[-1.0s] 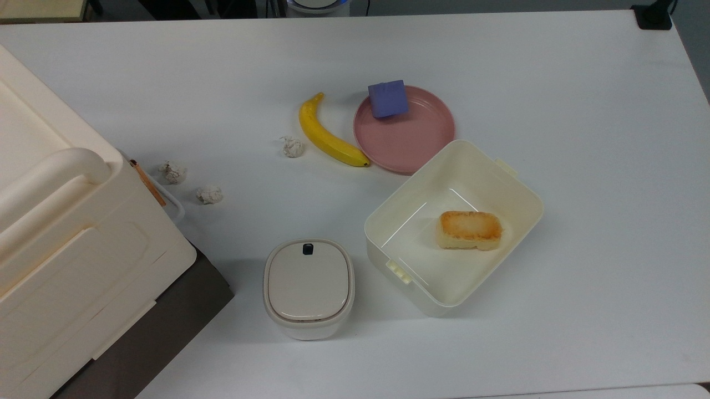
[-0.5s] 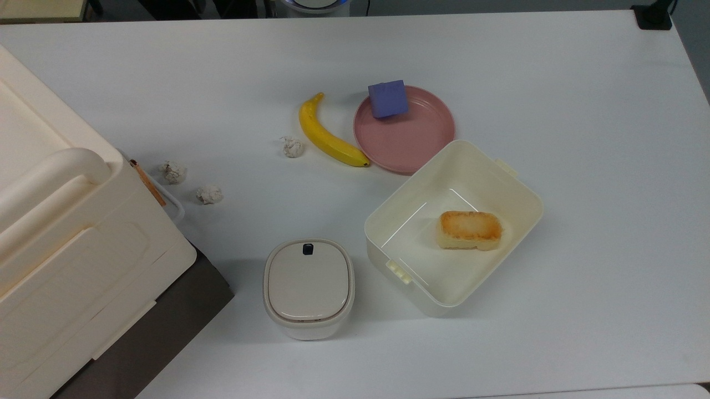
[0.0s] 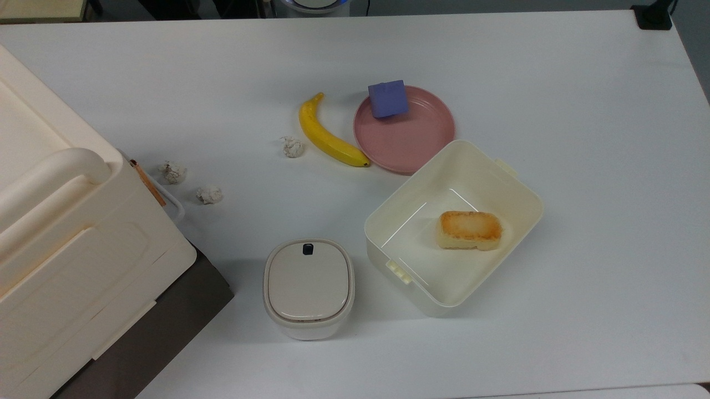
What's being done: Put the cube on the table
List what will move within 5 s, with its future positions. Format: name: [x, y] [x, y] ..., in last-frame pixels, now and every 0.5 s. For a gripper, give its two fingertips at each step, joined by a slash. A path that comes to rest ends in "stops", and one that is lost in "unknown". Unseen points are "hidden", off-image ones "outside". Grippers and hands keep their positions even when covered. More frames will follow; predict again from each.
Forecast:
purple cube: [388, 99] [388, 99] [388, 99] [388, 99] [388, 99] [388, 99] [388, 100] [387, 101] [379, 107] [376, 116] [362, 125]
gripper: [198, 8]/[262, 14] [210, 13]/[272, 23] [254, 19]/[312, 24] [291, 31]/[345, 28] [329, 40]/[378, 32] [358, 76]/[404, 74] [379, 80]/[422, 79] [368, 87]/[410, 87] [361, 92]/[393, 94] [369, 100]/[385, 101] [357, 107]/[371, 109]

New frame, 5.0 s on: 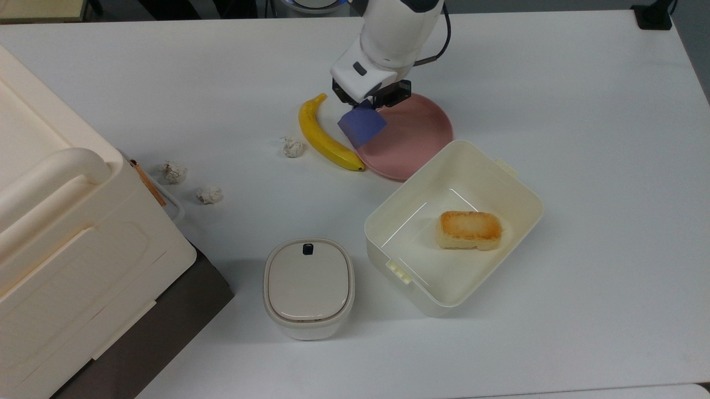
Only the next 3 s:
purple cube: [362, 125] [321, 133] [282, 154] [246, 182] stops
gripper: [357, 108]/[371, 109] [315, 115]/[330, 118] [285, 132]/[303, 142] [268, 120]/[309, 148] [251, 112]/[291, 143] [208, 40]/[257, 70] outside

